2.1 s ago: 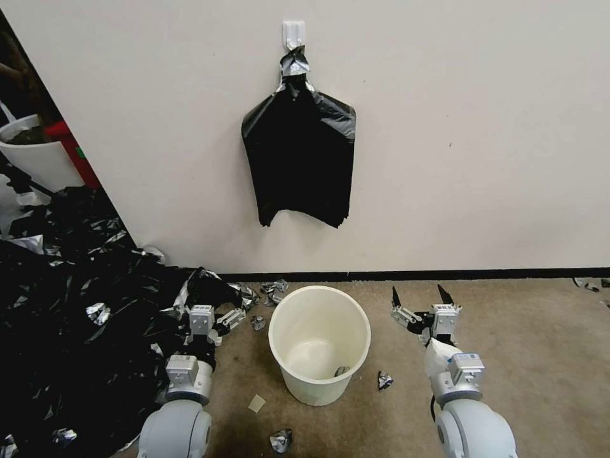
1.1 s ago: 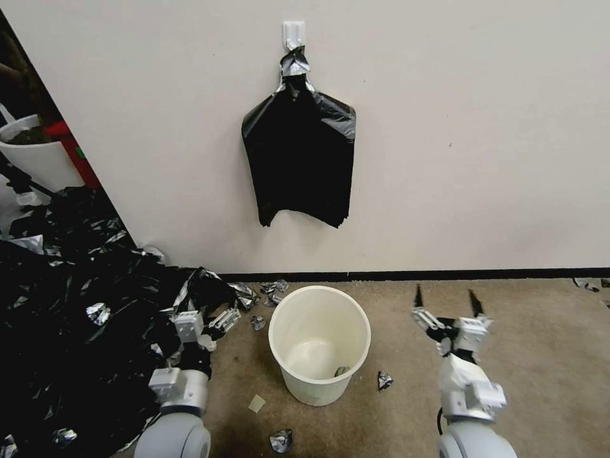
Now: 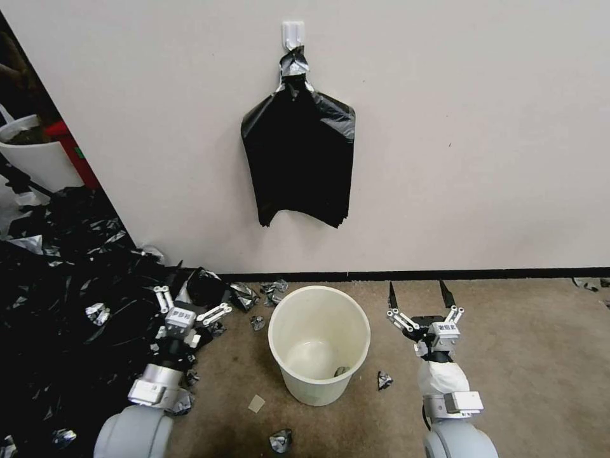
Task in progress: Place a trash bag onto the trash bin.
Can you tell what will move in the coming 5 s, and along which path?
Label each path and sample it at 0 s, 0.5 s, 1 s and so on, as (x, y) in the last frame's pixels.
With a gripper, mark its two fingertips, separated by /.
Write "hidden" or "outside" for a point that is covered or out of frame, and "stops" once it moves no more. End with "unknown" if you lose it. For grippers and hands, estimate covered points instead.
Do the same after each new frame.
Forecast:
robot's left gripper: (186, 263)/(234, 277) (174, 283)/(219, 280) (165, 291)/(212, 288) (152, 295)/(201, 291) (154, 296)/(203, 292) (154, 299)/(203, 294) (156, 299)/(205, 295) (155, 300)/(204, 296) (155, 300)/(203, 297) (150, 291)/(197, 286) (160, 249)/(206, 246)
robot's right gripper: (440, 282)/(392, 284) (422, 255)/(382, 252) (353, 158)/(331, 142) (314, 110)/(285, 98) (315, 101)/(290, 88) (305, 93)/(287, 85) (306, 84)/(294, 78) (296, 82)/(296, 82) (284, 99)/(284, 99) (273, 212)/(273, 212) (305, 209)/(305, 209)

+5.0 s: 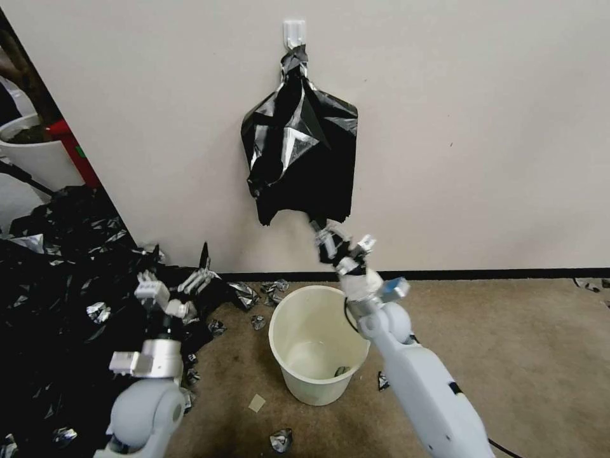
black trash bag: (299, 150) (299, 150) (299, 150) (299, 150) (299, 150) (300, 150) (300, 150) (300, 149) (300, 148) (303, 166) (307, 210)
robot's left gripper: (160, 249)/(206, 246) (207, 135)/(255, 166) (253, 125)/(281, 155) (264, 140)/(278, 154) (278, 157)/(278, 157) (280, 162)/(281, 162) (280, 160)/(280, 160) (280, 158)/(280, 158) (276, 160)/(276, 160) (269, 176)/(269, 176) (273, 214)/(273, 214)
robot's right gripper: (305, 209)/(305, 209) (406, 194)/(378, 198) (432, 223)/(384, 227) (437, 226)/(388, 229) (396, 180)/(342, 205) (366, 132)/(319, 159) (339, 124)/(299, 159) (340, 134)/(320, 154) (335, 143)/(334, 144) (324, 172)/(323, 172) (347, 225)/(346, 225)

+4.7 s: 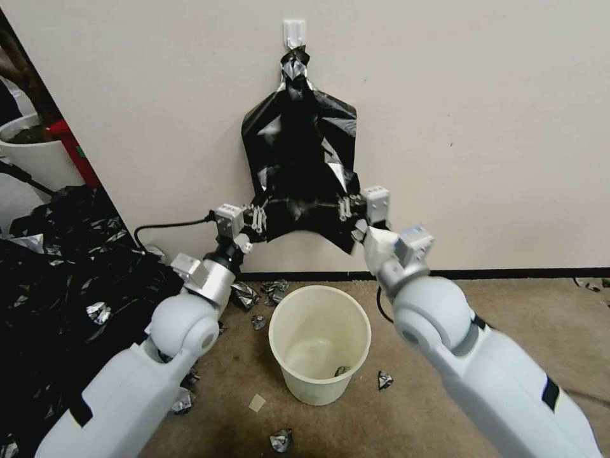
black trash bag: (304, 177) (309, 232) (315, 269) (322, 268) (323, 254) (324, 248) (330, 279) (325, 311) (321, 335) (320, 348) (320, 360)
robot's left gripper: (271, 189)/(272, 189) (278, 230)/(278, 230) (290, 270)/(291, 270) (286, 253)/(286, 253) (288, 234)/(288, 234) (285, 239)/(285, 239) (297, 271)/(297, 271) (295, 302)/(295, 302) (286, 341)/(286, 341) (277, 361)/(277, 361) (273, 372)/(274, 372)
robot's right gripper: (335, 184)/(335, 184) (348, 255)/(348, 255) (364, 297)/(364, 296) (368, 288)/(368, 288) (378, 252)/(377, 252) (382, 254)/(382, 254) (388, 283)/(388, 283) (376, 309)/(376, 308) (368, 339)/(368, 339) (367, 362)/(367, 362) (368, 374)/(368, 374)

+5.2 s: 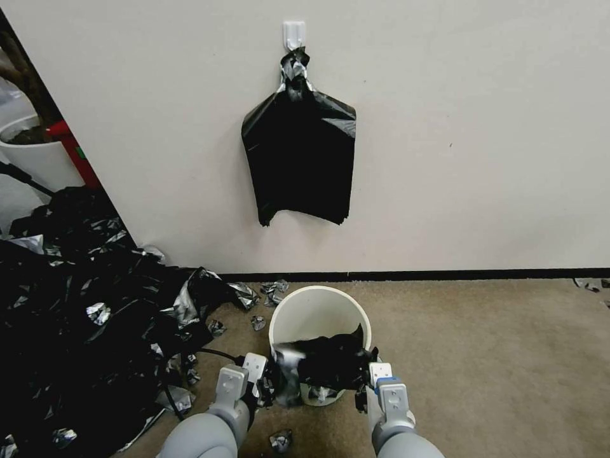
black trash bag: (321, 364) (321, 358) (318, 357) (320, 365) (320, 369) (314, 371) (306, 372) (308, 371) (308, 370) (308, 370) (303, 348)
robot's left gripper: (269, 373)/(269, 373) (266, 367)/(266, 367) (263, 366)/(263, 367) (235, 360)/(257, 364) (215, 365)/(256, 372) (225, 366)/(266, 373) (200, 347)/(242, 354) (227, 326)/(261, 336) (201, 294)/(238, 305) (193, 279)/(233, 281) (186, 282)/(227, 280)
robot's right gripper: (368, 376)/(368, 376) (372, 372)/(371, 373) (376, 366)/(369, 367) (402, 382)/(369, 385) (415, 386)/(366, 392) (388, 363)/(346, 383) (383, 322)/(338, 346) (390, 298)/(350, 310) (376, 288)/(344, 298) (357, 303)/(344, 307) (368, 315)/(365, 315)

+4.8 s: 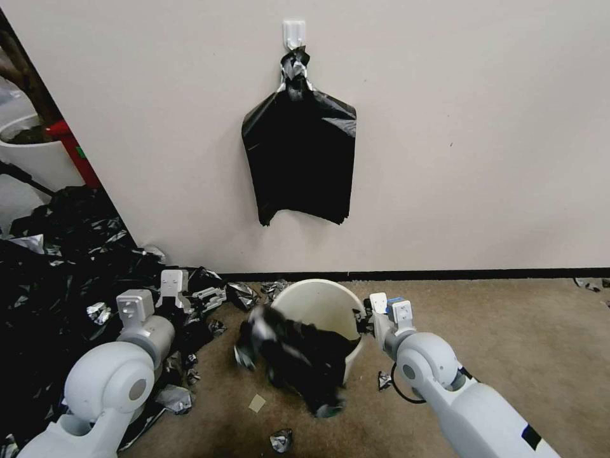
black trash bag: (296, 357) (314, 336) (328, 324) (311, 334) stops
white plastic trash bin: (315, 337) (347, 336) (353, 327) (346, 332) stops
robot's left gripper: (186, 281)/(228, 281) (193, 287)/(234, 285) (205, 294)/(246, 292) (201, 295)/(241, 292) (193, 303)/(231, 296) (208, 304)/(245, 298) (207, 307)/(244, 300) (234, 324)/(269, 317) (276, 333)/(308, 323) (286, 337)/(317, 329) (296, 339)/(310, 336)
robot's right gripper: (354, 308)/(349, 310) (392, 334)/(389, 333) (406, 320)/(397, 316) (378, 304)/(345, 303) (326, 318)/(299, 328) (319, 321)/(305, 326) (328, 323)/(292, 336) (332, 319)/(312, 324) (322, 321)/(322, 321) stops

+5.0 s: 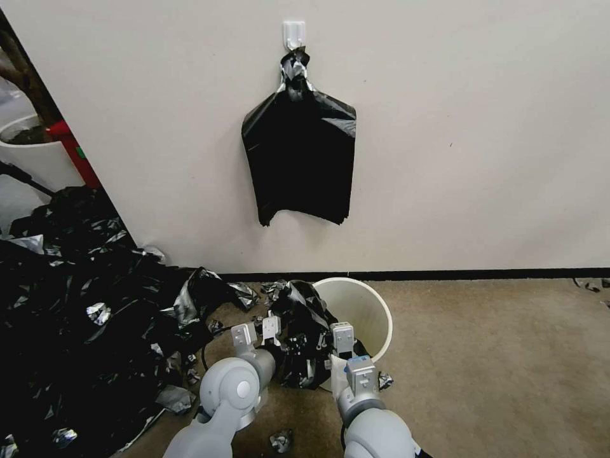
black trash bag: (307, 333) (311, 323) (323, 321) (314, 314) (306, 307) (305, 302) (304, 297) (304, 298) (303, 298) (300, 298) (298, 297)
white plastic trash bin: (343, 333) (331, 352) (322, 359) (311, 333) (301, 312) (302, 306) (302, 301) (304, 298) (304, 295) (301, 293) (299, 291)
robot's left gripper: (296, 339)/(310, 336) (286, 330)/(289, 330) (281, 329)/(283, 329) (269, 295)/(272, 295) (258, 280)/(261, 280) (258, 274)/(260, 273) (259, 278)/(261, 278) (262, 278)/(264, 278) (270, 279)/(272, 279) (264, 278)/(266, 277) (254, 275)/(256, 275)
robot's right gripper: (322, 318)/(322, 318) (344, 293)/(344, 293) (371, 295)/(371, 295) (357, 348)/(357, 348) (357, 355)/(344, 355) (361, 341)/(325, 353) (334, 315)/(305, 330) (304, 323)/(298, 327) (278, 349)/(278, 349) (310, 358)/(309, 360) (315, 387)/(311, 423)

